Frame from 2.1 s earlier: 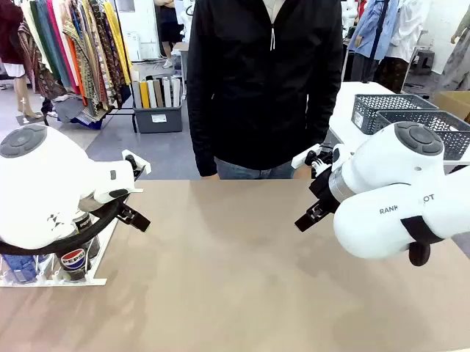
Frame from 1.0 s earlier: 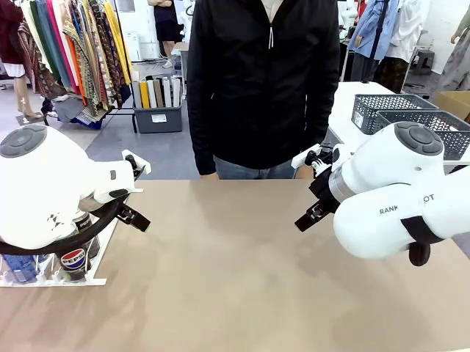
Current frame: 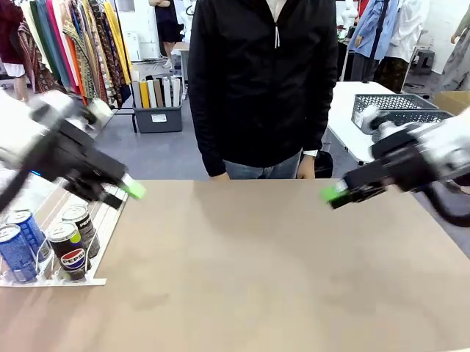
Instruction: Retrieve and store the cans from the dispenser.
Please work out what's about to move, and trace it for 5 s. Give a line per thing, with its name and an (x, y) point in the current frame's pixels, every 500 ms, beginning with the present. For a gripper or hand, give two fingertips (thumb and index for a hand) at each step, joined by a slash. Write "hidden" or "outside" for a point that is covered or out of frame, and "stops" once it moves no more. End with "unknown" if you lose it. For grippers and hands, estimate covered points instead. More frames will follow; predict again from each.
gray plastic basket: (422, 135) (422, 135) (422, 135) (427, 135) (418, 158) (396, 196) (384, 220) stops
hand on the left: (230, 189)/(225, 201) (288, 179)/(285, 191) (397, 126)/(406, 142) (395, 124)/(412, 138) (371, 137)/(385, 152) (343, 158)/(346, 177) (316, 166)/(311, 189) (280, 163)/(274, 183) (234, 181)/(229, 192) (216, 187)/(211, 198) (206, 190)/(201, 202)
hand on the right: (299, 177)/(303, 188) (328, 161)/(332, 167) (379, 106)/(377, 119) (385, 114)/(383, 119) (381, 130)/(384, 133) (378, 156)/(388, 155) (366, 165)/(381, 166) (335, 159)/(347, 168) (296, 177)/(302, 183) (291, 179)/(297, 188) (288, 179)/(293, 190)
robot's left gripper: (135, 189)/(119, 201) outside outside outside (1, 156)/outside (59, 208)/(22, 207) (63, 230)/(25, 230) (71, 231)/(34, 230) (81, 238)/(45, 236) (84, 240)/(49, 238) (80, 243)/(54, 242)
robot's right gripper: (338, 204)/(332, 192) outside outside outside stops

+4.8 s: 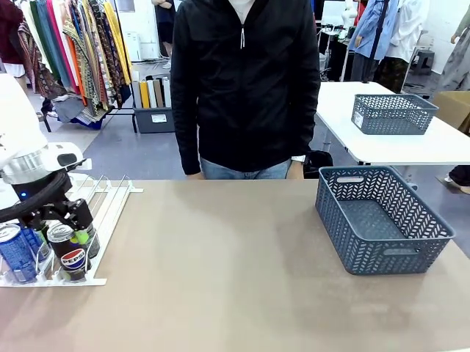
black Pepsi can: (69, 252) (69, 252) (66, 249) (34, 215) (17, 203) (18, 195) (122, 196) (218, 222) (230, 236) stops
black Pepsi can: (81, 232) (81, 232) (81, 232) (70, 251) stops
hand on the left: (206, 190)/(201, 202) (207, 190)/(202, 202) (220, 191)/(214, 202) (224, 188)/(219, 200) (228, 189)/(223, 201) (229, 189)/(224, 201) (228, 189)/(223, 201) outside outside outside outside
hand on the right: (288, 180)/(293, 190) (288, 179)/(294, 190) (297, 178)/(303, 189) (305, 180)/(310, 191) (307, 180)/(313, 191) (308, 180)/(314, 191) (306, 178)/(312, 188) (305, 179)/(311, 190) stops
robot's left gripper: (84, 241)/(51, 239) (79, 243)/(54, 242) (76, 240)/(52, 238) (42, 204)/(13, 201) (12, 181)/outside (14, 184)/outside (132, 176)/(106, 170) (232, 225)/(216, 211) (240, 240)/(225, 225) (239, 239)/(224, 225) (245, 217)/(221, 196)

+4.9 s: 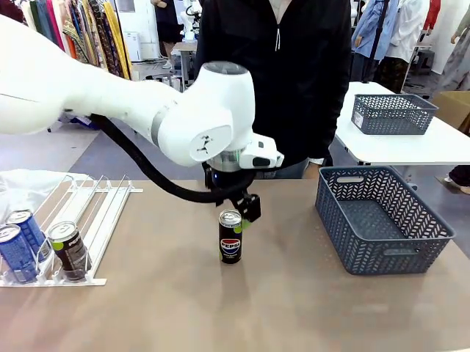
black Pepsi can: (231, 237) (231, 237) (231, 237) (238, 221) (263, 207) (313, 200) (362, 194) (372, 193) stops
hand on the left: outside (245, 167)/(244, 178) (245, 203)/(215, 223) (247, 198)/(227, 222) (267, 186)/(260, 209) (315, 180)/(312, 197) (363, 174)/(364, 185) (309, 178)/(308, 189) (229, 185)/(224, 196) (200, 189)/(194, 201) (197, 192)/(192, 203)
hand on the right: (303, 180)/(309, 191) (303, 180)/(308, 191) (303, 178)/(309, 186) (304, 177)/(310, 185) (305, 177)/(311, 184) (308, 176)/(313, 184) (311, 176)/(315, 183) (301, 177)/(306, 185) (289, 179)/(294, 188) stops
robot's left gripper: (245, 227)/(222, 207) (217, 169)/(185, 153) (43, 138)/(23, 157) outside outside outside outside (14, 179)/outside (41, 192)/outside (44, 194)/(3, 195) (66, 226)/(30, 228)

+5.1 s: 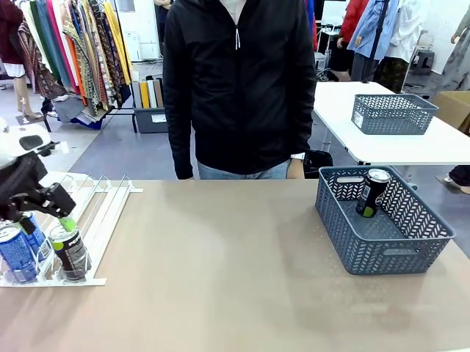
black Pepsi can: (70, 252) (70, 252) (70, 252) (68, 252) (68, 252) (53, 226) (20, 185) (35, 184) (112, 175) (224, 210) (234, 229)
hand on the left: (195, 192)/(190, 203) (198, 193)/(193, 204) (199, 192)/(194, 203) (209, 191)/(203, 202) (225, 189)/(220, 201) (227, 188)/(222, 200) (229, 189)/(223, 200) (229, 189)/(224, 201) (230, 189)/(225, 201) outside outside
hand on the right: (288, 179)/(294, 188) (289, 177)/(295, 185) (289, 177)/(295, 184) (290, 177)/(296, 184) (303, 177)/(308, 187) (305, 180)/(311, 190) (309, 180)/(314, 191) (310, 180)/(315, 191) (311, 180)/(316, 191) (309, 180)/(315, 191) (307, 180)/(313, 191)
robot's left gripper: (70, 229)/(34, 231) (85, 241)/(51, 241) (88, 241)/(53, 240) (83, 243)/(54, 241) (81, 244)/(58, 242) (69, 220)/(44, 218) (28, 172)/outside (31, 175)/(0, 174) (132, 170)/(107, 166) (243, 210)/(224, 202) (247, 229)/(228, 219)

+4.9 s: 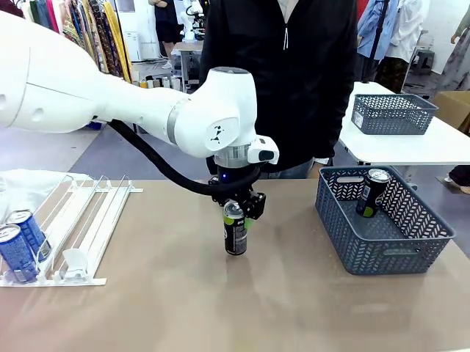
black Pepsi can: (235, 228) (232, 231) (233, 234) (233, 234) (235, 231) (259, 217) (328, 208) (356, 204) stops
hand on the left: outside outside outside outside (246, 193)/(218, 209) (268, 193)/(257, 217) (340, 189)/(336, 207) (331, 188)/(328, 203) (266, 189)/(262, 202) (202, 190)/(196, 202) (244, 178)/(243, 190)
hand on the right: (308, 180)/(313, 191) (306, 180)/(311, 191) (305, 180)/(311, 191) (305, 179)/(311, 189) (305, 178)/(311, 187) (309, 177)/(314, 184) (310, 176)/(315, 184) (305, 176)/(311, 184) (296, 177)/(302, 185) (286, 177)/(293, 186) (320, 170)/(330, 176)
robot's left gripper: (247, 227)/(229, 217) (245, 230)/(226, 221) (248, 224)/(222, 210) (220, 161)/(186, 153) (52, 138)/(30, 163) outside outside outside outside outside outside

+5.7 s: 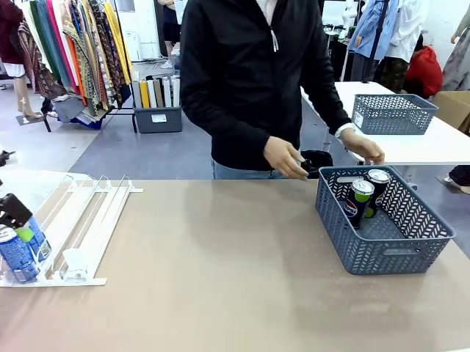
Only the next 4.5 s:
gray plastic basket: (384, 220) (384, 220) (403, 196) (425, 154) (420, 137) stops
black Pepsi can: (372, 193) (372, 193) (383, 174) (396, 142) (392, 130) stops
black Pepsi can: (357, 204) (357, 204) (378, 183) (409, 149) (408, 136) stops
blue drink can: (29, 235) (29, 235) (29, 235) (29, 235) (27, 238) (23, 244) (19, 250) (17, 254) stops
hand on the left: (304, 161)/(308, 175) (324, 174)/(327, 197) (352, 162)/(366, 181) (396, 137)/(419, 148) (381, 137)/(397, 145) (312, 158)/(319, 167) (243, 178)/(242, 189) (202, 191)/(196, 202) outside outside
hand on the right: (368, 158)/(382, 162) (381, 169)/(398, 175) (385, 156)/(403, 157) (383, 129)/(399, 122) (363, 124)/(374, 122) (334, 145)/(343, 148) (305, 166)/(312, 173) (288, 179)/(294, 189) (290, 180)/(295, 190) (294, 177)/(300, 180)
robot's left gripper: (27, 238)/outside (31, 247)/outside (35, 245)/outside (33, 248)/outside (28, 251)/(3, 250) (25, 250)/(2, 248) outside outside outside (11, 144)/outside

